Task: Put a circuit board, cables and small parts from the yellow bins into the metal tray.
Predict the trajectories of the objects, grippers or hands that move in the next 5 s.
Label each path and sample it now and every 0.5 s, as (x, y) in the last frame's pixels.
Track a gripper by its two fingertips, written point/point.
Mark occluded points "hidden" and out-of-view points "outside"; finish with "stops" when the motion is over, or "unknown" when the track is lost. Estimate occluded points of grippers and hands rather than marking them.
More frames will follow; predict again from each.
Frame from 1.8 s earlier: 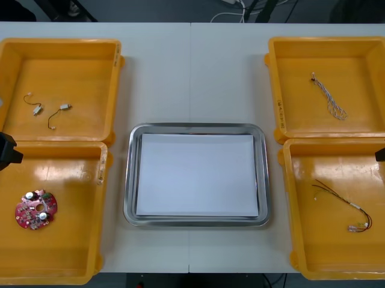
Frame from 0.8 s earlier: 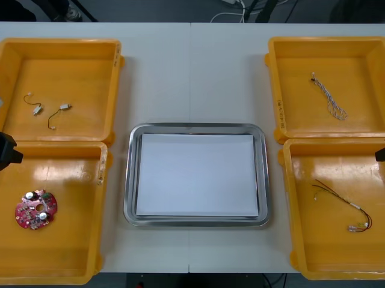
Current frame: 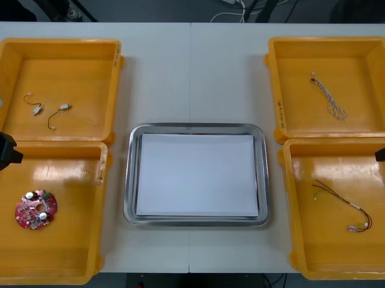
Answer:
robot's left gripper: (22, 159)/outside (22, 159)/outside (22, 159)/outside (22, 159)/outside (22, 159)/outside (22, 159)/outside (23, 165)/outside (23, 165)/outside (30, 169)/(11, 160) (39, 174)/(23, 162) (47, 187)/(33, 173)
robot's right gripper: (376, 158)/outside (376, 158)/outside (376, 158)/outside (376, 158)/outside (376, 158)/outside (376, 158)/outside (376, 157)/outside (374, 155)/outside (373, 162)/outside (374, 179)/outside (371, 193)/outside

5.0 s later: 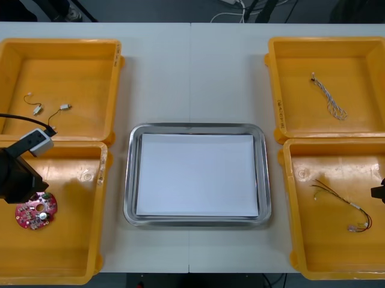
round red circuit board: (36, 209) (36, 209) (36, 209) (36, 209) (37, 210) (40, 212) (43, 213) (44, 214) (31, 216) (23, 202) (27, 184)
red, black and yellow wire harness: (347, 206) (347, 206) (347, 206) (347, 206) (347, 206) (347, 206) (348, 206) (349, 200) (349, 194) (357, 194) (369, 189)
robot's left gripper: (47, 187)/(33, 173) (51, 193)/(38, 178) (58, 197)/(46, 183) (54, 204)/(42, 191) (56, 204)/(44, 190) (55, 205)/(43, 191) (52, 201)/(47, 196) (52, 200)/(50, 198) (38, 205)/(36, 203) (24, 185)/(22, 183) (31, 172)/(29, 170)
robot's right gripper: (371, 193)/outside (366, 202)/outside (358, 202)/(378, 198) (354, 207)/(372, 202) (343, 204)/(360, 197) (344, 206)/(360, 199) (342, 204)/(356, 198) (348, 200)/(349, 200) (348, 189)/(349, 189) (356, 197)/(357, 197) (377, 187)/(378, 187)

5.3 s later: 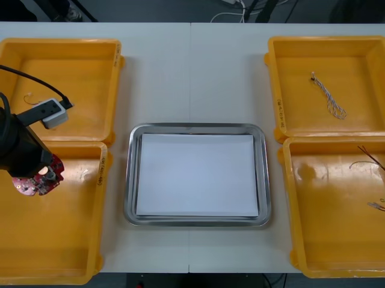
round red circuit board: (38, 174) (88, 169) (126, 176) (142, 184) (152, 188) (161, 190) (158, 193) (159, 194) (158, 194) stops
red, black and yellow wire harness: (380, 181) (383, 167) (383, 153) (372, 146) (353, 147) (332, 150) (325, 152) (322, 160) (318, 162) (314, 162) (297, 169)
robot's left gripper: (47, 158)/(46, 156) (91, 153)/(89, 151) (129, 158)/(127, 156) (143, 168)/(140, 166) (159, 165)/(157, 164) (162, 172)/(160, 171) (158, 176)/(156, 175) (159, 178)/(157, 177) (161, 180)/(154, 176) (166, 182)/(150, 173) (161, 182)/(145, 171)
robot's right gripper: outside outside outside outside (350, 142)/(350, 141) (333, 144)/(334, 143) (327, 146)/(328, 146) (323, 153)/(323, 153) (319, 155)/(320, 155) (318, 155)/(318, 155) (299, 162)/(299, 162)

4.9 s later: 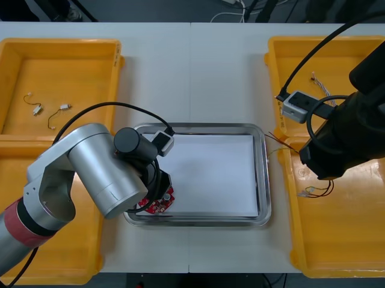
red, black and yellow wire harness: (304, 167) (267, 176) (242, 184) (230, 192) (225, 197) (221, 201) (222, 197) stops
robot's left gripper: (162, 182)/(146, 172) (152, 162)/(134, 152) (125, 141)/(106, 135) (91, 123)/(70, 120) (65, 112)/(46, 106) (51, 112)/(32, 109) (50, 106)/(31, 104) (47, 103)/(28, 101) (44, 108)/(27, 105) (45, 110)/(28, 107) (48, 113)/(31, 110)
robot's right gripper: (306, 160)/(306, 160) (268, 170)/(268, 169) (242, 177)/(242, 176) (231, 187)/(231, 187) (227, 191)/(227, 190) (228, 196)/(228, 195) (223, 195)/(223, 188) (226, 202)/(226, 182) (239, 188)/(240, 168) (246, 145)/(253, 125) (277, 104)/(290, 89)

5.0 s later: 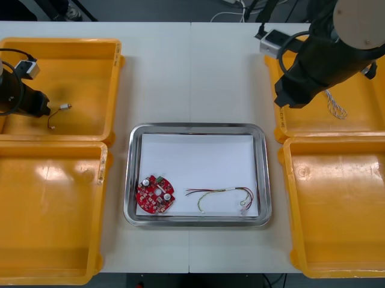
robot's left gripper: (48, 113)/(31, 110) (44, 112)/(40, 112) (45, 114)/(41, 114) (38, 107)/(34, 106) (47, 91)/(42, 89) (71, 96)/(67, 94) (112, 106)/(108, 105) (137, 122)/(133, 121) (150, 136)/(145, 135) (157, 148)/(152, 147) (161, 151)/(147, 148)
robot's right gripper: (277, 104)/(290, 89) (310, 88)/(328, 79) (337, 85)/(357, 80) (335, 82)/(354, 79) (327, 80)/(345, 78) (324, 78)/(341, 76) (323, 83)/(338, 78) (320, 89)/(335, 86) (320, 91)/(335, 88) (320, 91)/(335, 88) (321, 95)/(336, 92)

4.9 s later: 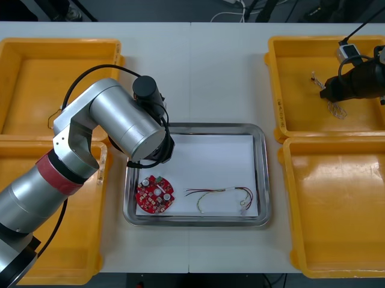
twisted grey and white cable bundle: (329, 97) (330, 96) (332, 94) (337, 89) (359, 84) (360, 87) (332, 90) (291, 107) (248, 128) (235, 141) (229, 148)
robot's left gripper: (158, 151)/(150, 149) (165, 150)/(147, 146) (164, 153)/(146, 149) (144, 130)/(125, 129) (111, 112)/(91, 113) (85, 107)/(65, 106) (76, 102)/(57, 100) (73, 103)/(56, 102) (72, 105)/(54, 104) (71, 110)/(54, 108) (68, 110)/(58, 109)
robot's right gripper: (321, 95)/(336, 92) (326, 93)/(327, 93) (326, 92)/(326, 92) (332, 85)/(333, 85) (352, 77)/(352, 77) (358, 83)/(358, 83) (325, 83)/(326, 83) (277, 104)/(277, 103) (233, 124)/(233, 124) (228, 137)/(228, 137) (219, 139)/(219, 139)

